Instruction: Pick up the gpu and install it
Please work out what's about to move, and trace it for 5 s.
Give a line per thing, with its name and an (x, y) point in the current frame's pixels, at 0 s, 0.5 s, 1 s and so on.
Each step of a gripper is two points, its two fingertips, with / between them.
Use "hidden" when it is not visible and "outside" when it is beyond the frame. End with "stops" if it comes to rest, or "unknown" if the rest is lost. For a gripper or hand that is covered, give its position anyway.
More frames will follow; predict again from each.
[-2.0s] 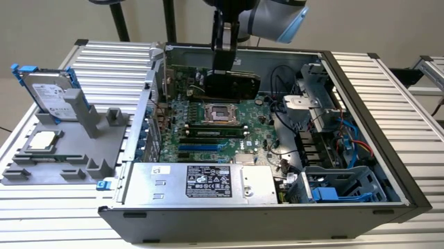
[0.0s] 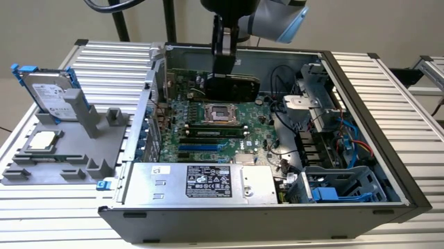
graphics card: (212, 86) (213, 87) (214, 88) (214, 89) (214, 90) (214, 91) stops
gripper: (219, 83)/(219, 83) (220, 84)/(220, 84) (221, 86)/(221, 86) (222, 86)/(222, 86) (221, 87)/(221, 87) (221, 88)/(221, 88) stops

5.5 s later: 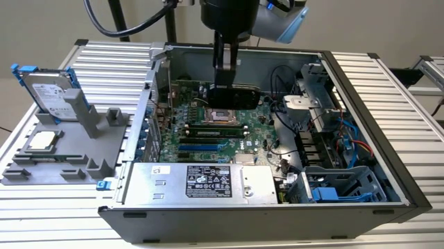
graphics card: (214, 95) (214, 96) (214, 97) (214, 98) (214, 98) (214, 99) (214, 99) (213, 99) (213, 101) (213, 103) (213, 105)
gripper: (221, 92)/(221, 92) (221, 93)/(221, 93) (221, 94)/(221, 94) (221, 95)/(221, 95) (221, 95)/(221, 95) (220, 96)/(220, 96) (220, 96)/(220, 96) (220, 96)/(220, 96) (220, 98)/(220, 98) (220, 100)/(220, 100) (220, 102)/(220, 102)

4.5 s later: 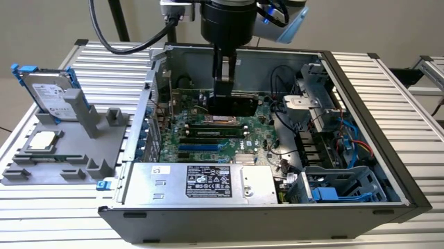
graphics card: (213, 103) (213, 105) (212, 106) (212, 108) (212, 109) (212, 111) (211, 113) (210, 115) (209, 117) (208, 120) (207, 122)
gripper: (220, 100)/(220, 100) (220, 102)/(220, 102) (220, 104)/(220, 104) (220, 104)/(220, 104) (220, 104)/(220, 104) (219, 107)/(219, 107) (218, 110)/(218, 110) (217, 112)/(217, 112) (215, 115)/(215, 115) (214, 117)/(214, 117) (214, 118)/(214, 118)

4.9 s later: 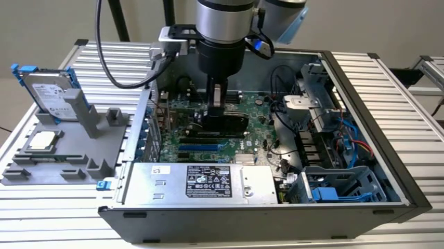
graphics card: (207, 122) (206, 124) (205, 126) (204, 127) (204, 128) (203, 129) (201, 131) (199, 132) stops
gripper: (214, 118)/(214, 118) (213, 120)/(213, 120) (212, 122)/(212, 122) (211, 124)/(211, 124) (210, 125)/(210, 125) (209, 127)/(209, 127) (207, 128)/(207, 128) (205, 129)/(205, 129) stops

